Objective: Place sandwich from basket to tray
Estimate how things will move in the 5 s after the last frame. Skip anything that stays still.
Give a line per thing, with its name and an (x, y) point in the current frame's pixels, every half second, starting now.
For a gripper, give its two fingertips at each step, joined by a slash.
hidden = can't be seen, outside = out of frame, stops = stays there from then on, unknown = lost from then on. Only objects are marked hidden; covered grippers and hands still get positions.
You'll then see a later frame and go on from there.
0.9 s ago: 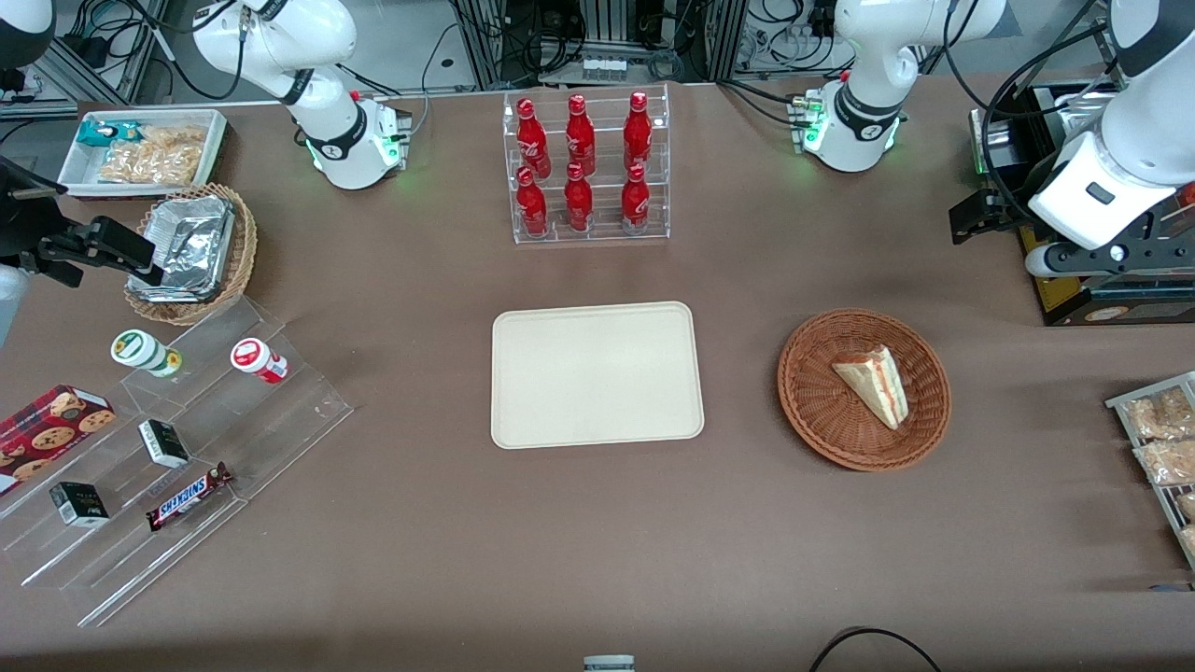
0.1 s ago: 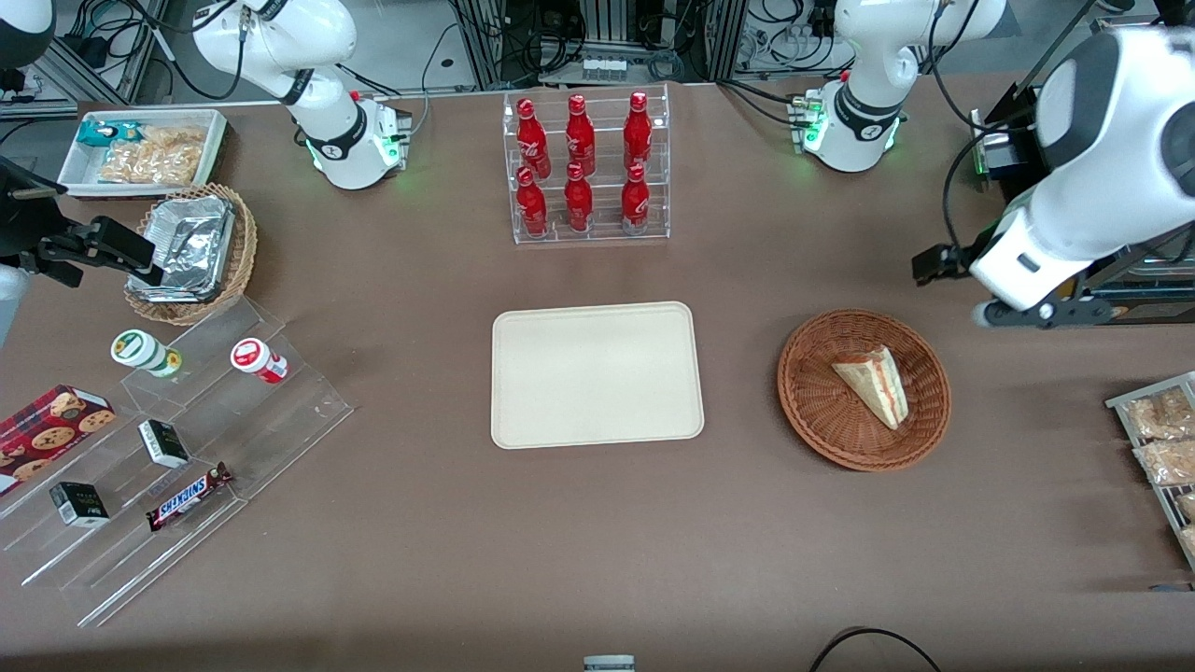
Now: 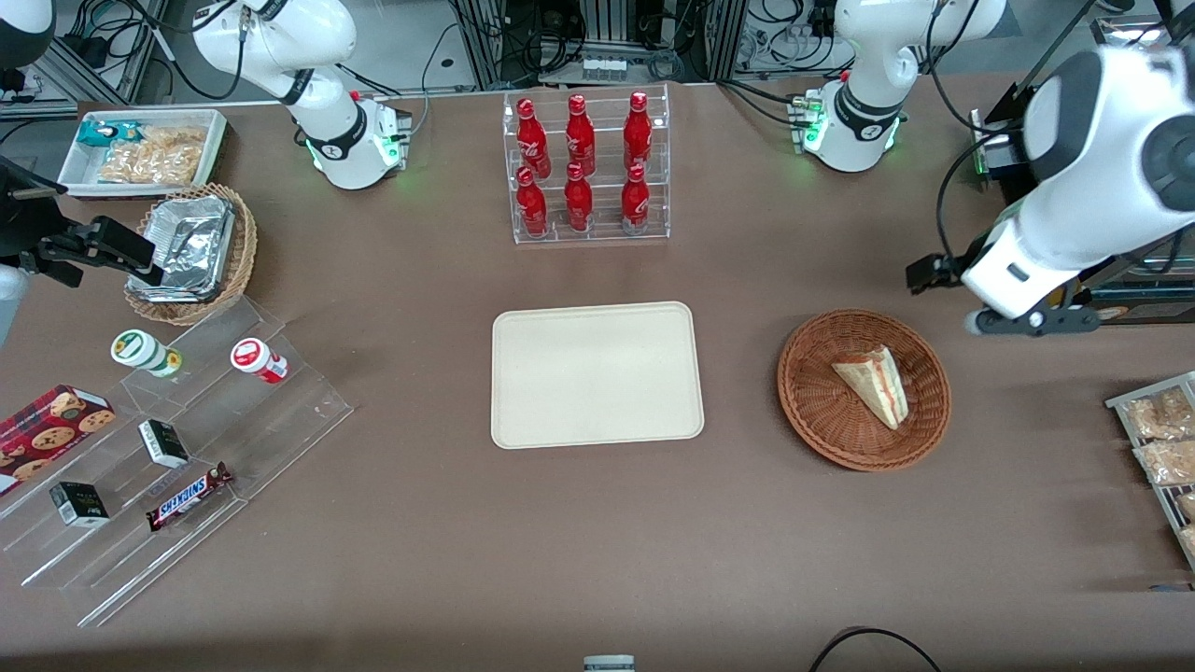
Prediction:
triangular sandwich: (874, 385) (874, 385) (874, 385) (874, 385) (874, 385) (874, 384) (866, 378) (819, 370) (733, 370) (665, 373) (616, 377)
gripper: (915, 290)/(981, 288) (881, 338)/(938, 336) (878, 360)/(929, 347) (875, 384)/(906, 348) (867, 385)/(893, 346) (863, 382)/(879, 357) (876, 366)/(886, 356) (820, 348)/(828, 344) (725, 344)/(734, 342) (650, 347)/(659, 345) (612, 356)/(619, 353)

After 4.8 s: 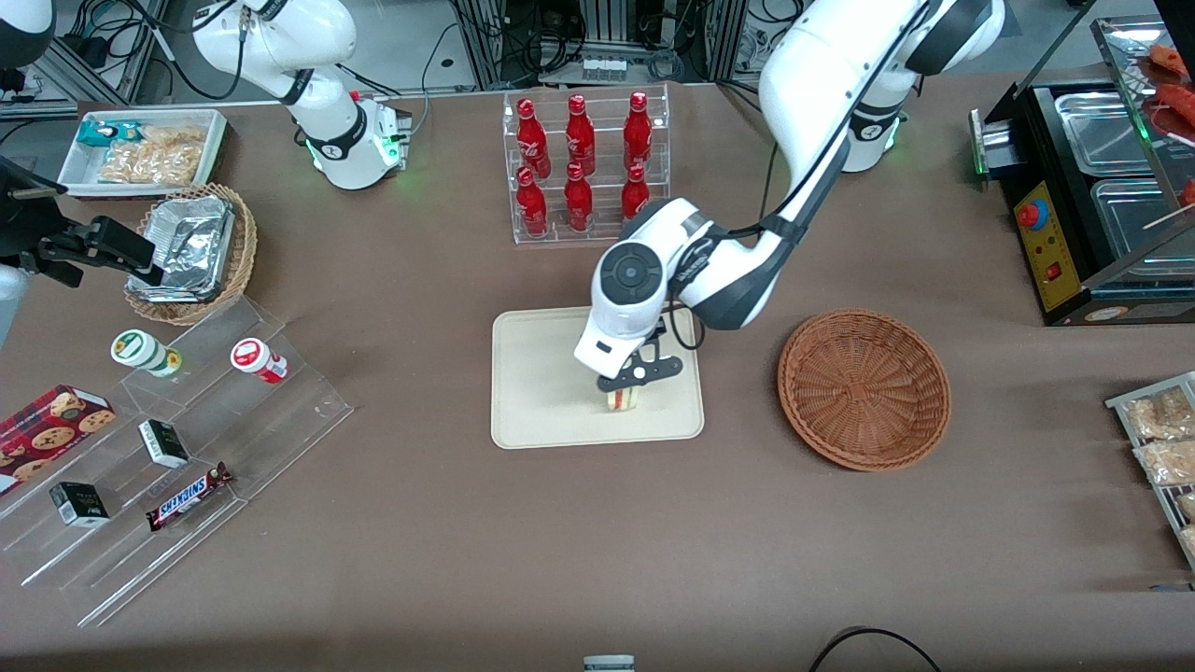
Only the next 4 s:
gripper: (619, 350)/(627, 348) (603, 360)/(611, 358) (596, 361)/(608, 357) (568, 369)/(615, 354) (607, 360)/(659, 340) (699, 373)/(751, 344) (800, 356)/(857, 331) (879, 314)/(945, 303) (956, 269)/(1030, 268)

